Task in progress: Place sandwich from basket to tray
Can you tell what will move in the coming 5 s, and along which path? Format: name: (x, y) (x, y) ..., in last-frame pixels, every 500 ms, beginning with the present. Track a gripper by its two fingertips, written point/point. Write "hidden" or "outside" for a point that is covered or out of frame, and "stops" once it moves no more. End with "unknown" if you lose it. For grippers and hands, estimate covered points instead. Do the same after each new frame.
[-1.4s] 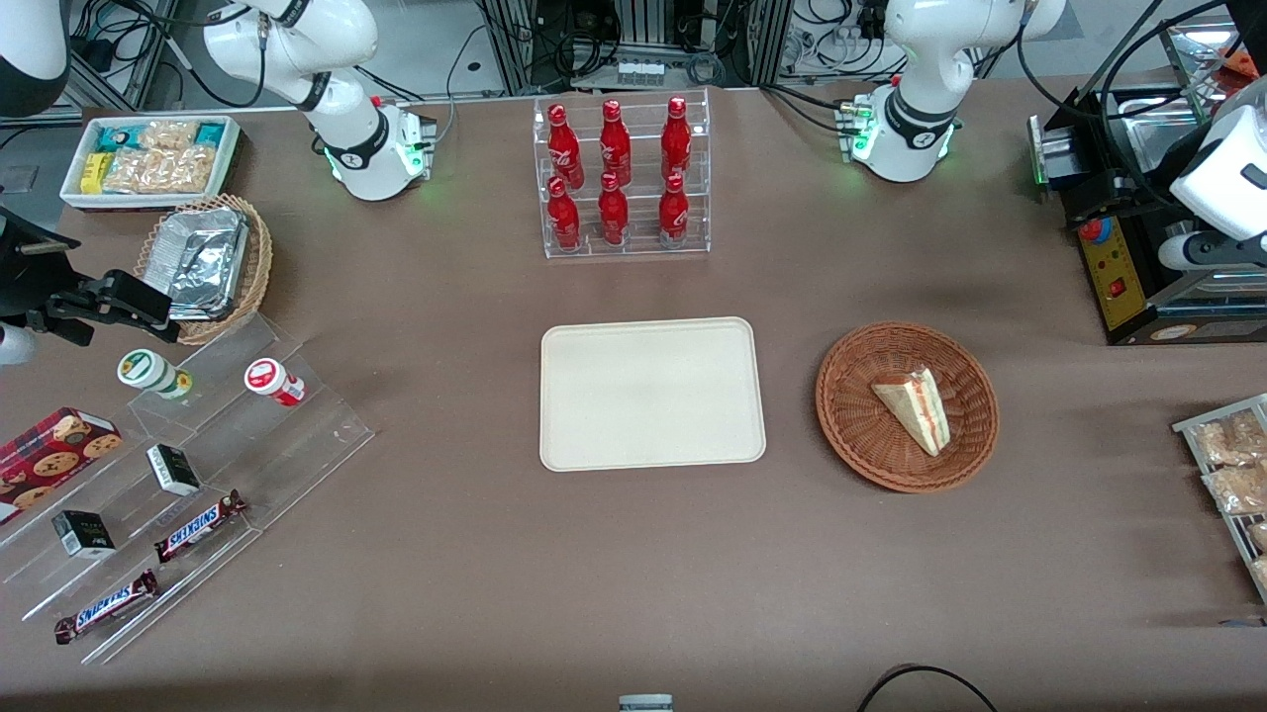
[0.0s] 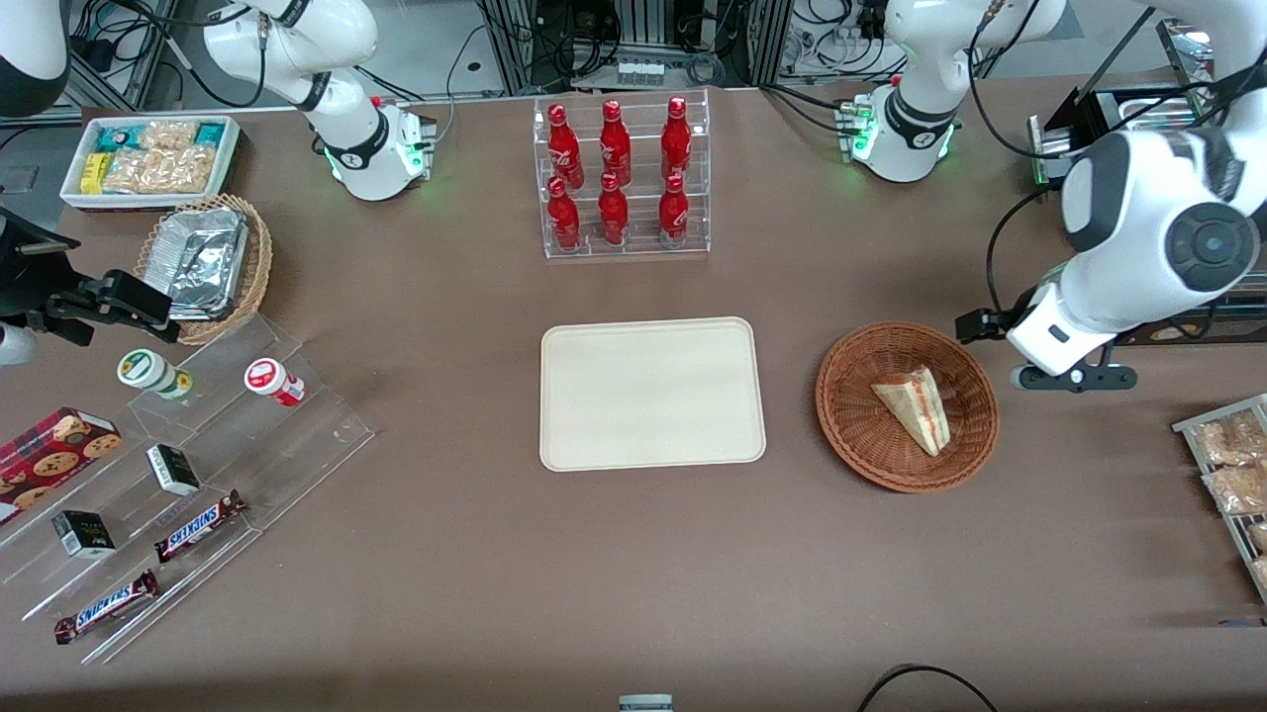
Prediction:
triangular sandwich: (913, 407) (913, 407) (913, 407) (913, 407) (913, 407) (914, 407) (887, 390) (790, 393) (711, 391) (671, 397) (649, 405)
gripper: (965, 338)/(1030, 337) (931, 368)/(986, 351) (915, 388)/(957, 356) (901, 402)/(936, 365) (894, 406)/(928, 373) (908, 396)/(921, 384) (882, 367)/(896, 358) (781, 363)/(790, 360) (698, 360)/(707, 357) (658, 372)/(666, 370) (639, 388)/(647, 386)

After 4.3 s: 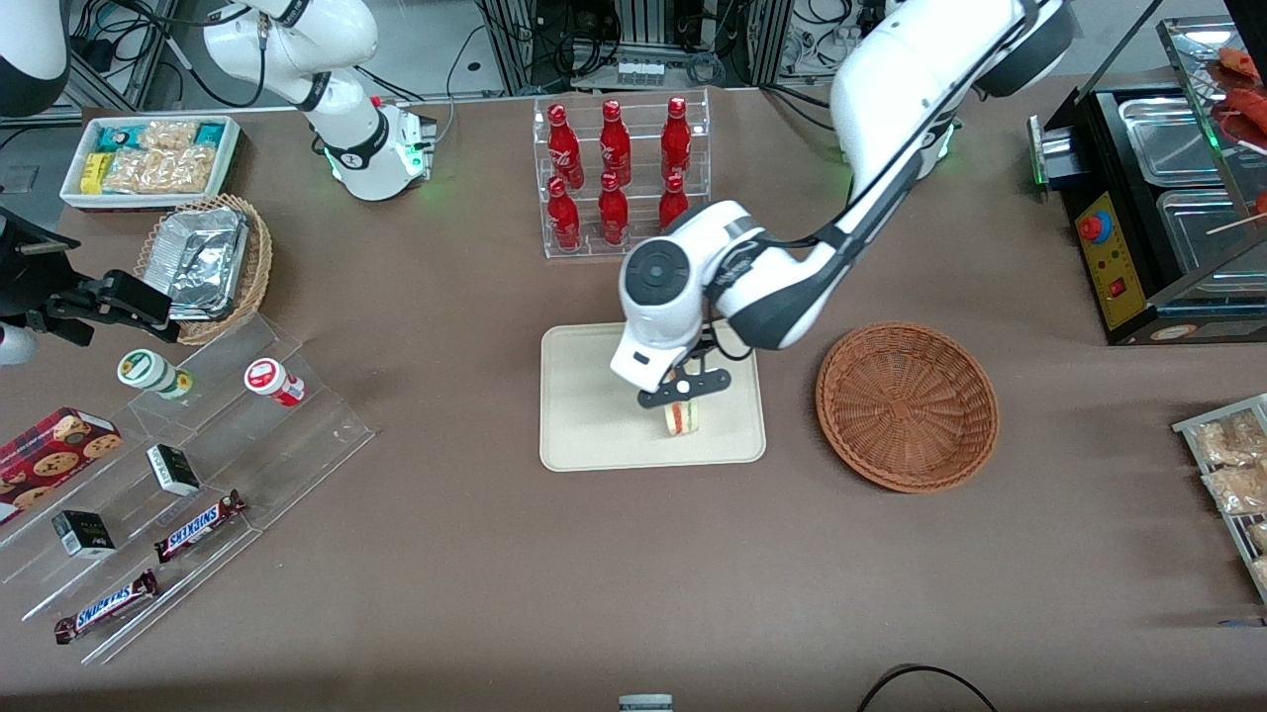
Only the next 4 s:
triangular sandwich: (679, 394) (657, 402) (643, 407) stops
gripper: (671, 367)/(679, 364) (647, 385)/(655, 383) (637, 387)/(645, 385) (622, 388)/(658, 377) (622, 384)/(678, 365) (727, 392)/(786, 369) (840, 398)/(905, 379) (910, 372)/(980, 360) (993, 299)/(1069, 298)

